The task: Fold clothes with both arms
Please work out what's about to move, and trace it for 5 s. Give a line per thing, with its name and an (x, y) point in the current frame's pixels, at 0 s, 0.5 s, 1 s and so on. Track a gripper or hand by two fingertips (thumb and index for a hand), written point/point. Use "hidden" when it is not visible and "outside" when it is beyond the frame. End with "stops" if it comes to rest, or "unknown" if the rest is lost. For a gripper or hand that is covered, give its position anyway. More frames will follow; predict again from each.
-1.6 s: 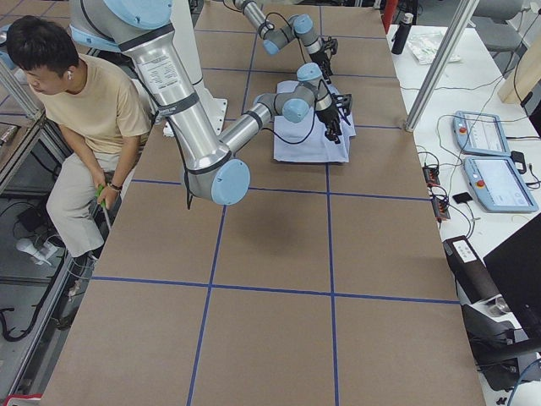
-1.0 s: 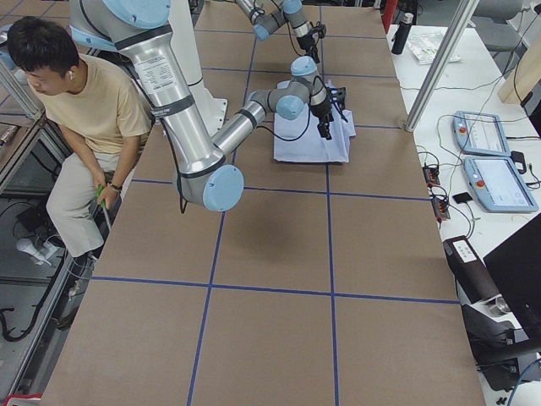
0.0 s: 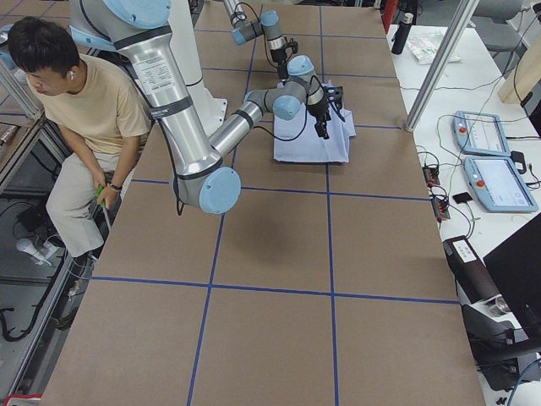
light blue shirt: (313, 124) (311, 123) (310, 122) (317, 117) (331, 108) (337, 105) stops
robot's left gripper: (286, 81)/(284, 88) (282, 87)/(280, 91) (281, 89)/(281, 89) (300, 76)/(300, 76) (342, 75)/(342, 75) (366, 77)/(366, 78) (365, 55)/(361, 63) (352, 49)/(348, 56) (348, 54)/(344, 61) stops
robot's right gripper: (329, 122)/(327, 139) (328, 122)/(327, 139) (327, 122)/(325, 139) (325, 123)/(323, 140) (322, 123)/(320, 139) (321, 121)/(319, 138) (318, 113)/(315, 129) (321, 112)/(313, 127) (312, 116)/(304, 129) (304, 122)/(297, 133) (302, 123)/(296, 133)

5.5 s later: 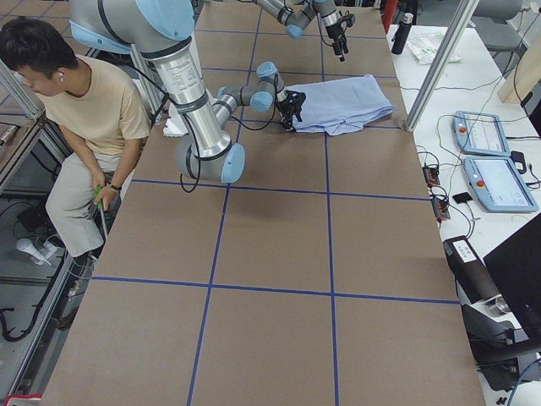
light blue shirt: (338, 105) (339, 105) (338, 106) (336, 107) (331, 108) (314, 112) (312, 112) (311, 113) (311, 113) (311, 113) (306, 112)
robot's left gripper: (346, 55)/(343, 63) (346, 55)/(342, 63) (346, 55)/(342, 63) (346, 55)/(342, 63) (345, 57)/(341, 64) (331, 64)/(328, 69) (285, 68)/(284, 70) (260, 82)/(263, 84) (256, 91)/(259, 93) (253, 94)/(255, 96) (253, 96)/(254, 97)
robot's right gripper: (299, 122)/(294, 132) (297, 122)/(291, 132) (296, 124)/(292, 130) (294, 126)/(294, 126) (282, 121)/(282, 121) (262, 118)/(262, 119) stops

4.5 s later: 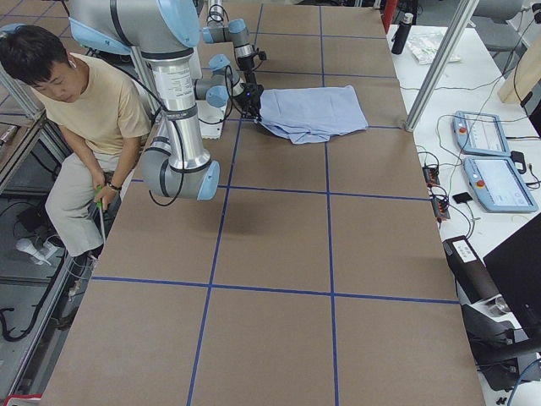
light blue shirt: (311, 113) (306, 112) (300, 111) (296, 111) (294, 112) (294, 113) (298, 113) (301, 113) (304, 114) stops
green-handled reacher stick: (101, 217) (98, 224) (96, 230) (93, 235) (92, 239) (92, 241) (92, 238) stops
hand on the left: (102, 187)/(96, 195) (100, 190)/(94, 197) (98, 193)/(92, 200) (96, 197)/(90, 204) (95, 203)/(89, 209) (95, 205)/(89, 211) (95, 200)/(90, 206) stops
hand on the right: (95, 201)/(102, 211) (93, 205)/(100, 214) (90, 209)/(97, 218) (89, 212)/(95, 221) (88, 216)/(94, 224) (88, 217)/(94, 224) (89, 214)/(95, 222) stops
robot's left gripper: (253, 94)/(255, 96) (253, 96)/(254, 97) (252, 90)/(252, 90) (247, 73)/(247, 73) (253, 71)/(253, 71) (288, 79)/(288, 79) (301, 70)/(301, 71) (302, 71)/(302, 71) (307, 80)/(307, 80) (313, 86)/(313, 86) (322, 78)/(323, 80)
robot's right gripper: (261, 120)/(261, 121) (261, 121)/(261, 122) (259, 118)/(259, 118) (246, 102)/(245, 102) (256, 104)/(255, 105) (281, 107)/(281, 107) (290, 98)/(289, 99) (302, 98)/(302, 99) (319, 107)/(319, 108) (326, 114)/(326, 114) (333, 108)/(330, 116)

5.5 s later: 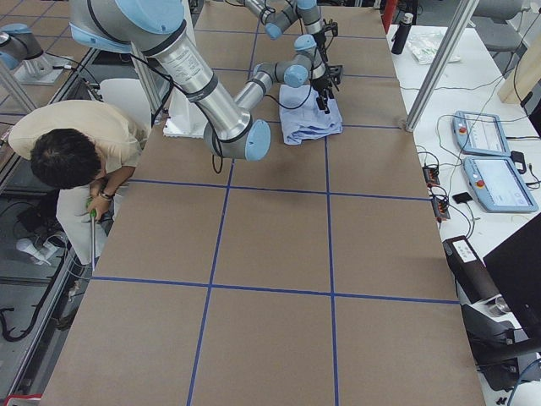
green-handled reacher stick: (93, 234) (93, 235) (93, 235) (94, 234) (97, 228) (99, 222) stops
hand on the left: (95, 195)/(89, 202) (95, 195)/(89, 202) (95, 195)/(89, 202) (96, 193)/(90, 200) (99, 189)/(93, 196) (102, 184)/(97, 192) (104, 182)/(98, 190) (103, 183)/(98, 191) (102, 183)/(97, 191) (102, 183)/(97, 190) (98, 182)/(93, 190)
hand on the right: (88, 211)/(96, 221) (88, 210)/(96, 220) (87, 209)/(96, 220) (88, 208)/(97, 218) (93, 202)/(100, 212) (98, 197)/(104, 206) (99, 195)/(105, 203) stops
robot's left gripper: (326, 64)/(326, 72) (323, 47)/(319, 55) (316, 16)/(309, 25) outside/(300, 4) outside outside stops
robot's right gripper: (332, 100)/(328, 114) (327, 106)/(326, 119) (321, 138)/(325, 153) (303, 192)/(311, 213) (275, 230)/(281, 257) (264, 243)/(266, 271) (238, 265)/(235, 296) (240, 264)/(237, 296) (251, 258)/(251, 287) stops

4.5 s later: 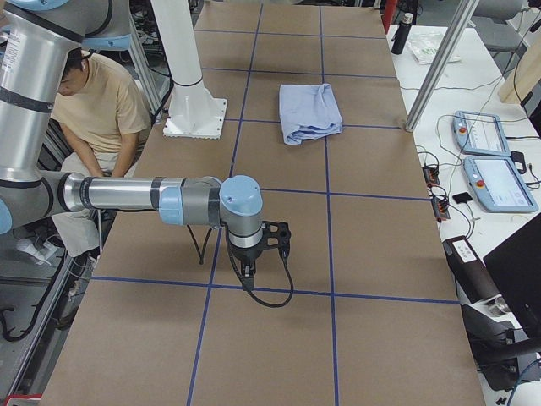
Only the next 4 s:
green-handled reacher stick: (100, 219) (96, 220) (93, 222) (90, 223) (93, 220) (103, 214) (105, 212) (105, 211) (109, 209)
hand on the left: (102, 183)/(97, 190) (98, 182)/(93, 190) (93, 181)/(88, 189) (88, 180)/(84, 189) (93, 178)/(88, 186) (106, 176)/(101, 183) (108, 174)/(104, 182) (108, 173)/(103, 180) (114, 174)/(109, 181)
hand on the right: (99, 195)/(105, 203) (96, 193)/(101, 202) (93, 191)/(98, 200) (90, 189)/(95, 199) (100, 187)/(105, 196) (103, 181)/(108, 189) (102, 179)/(108, 186) (101, 178)/(107, 185) (106, 179)/(111, 185)

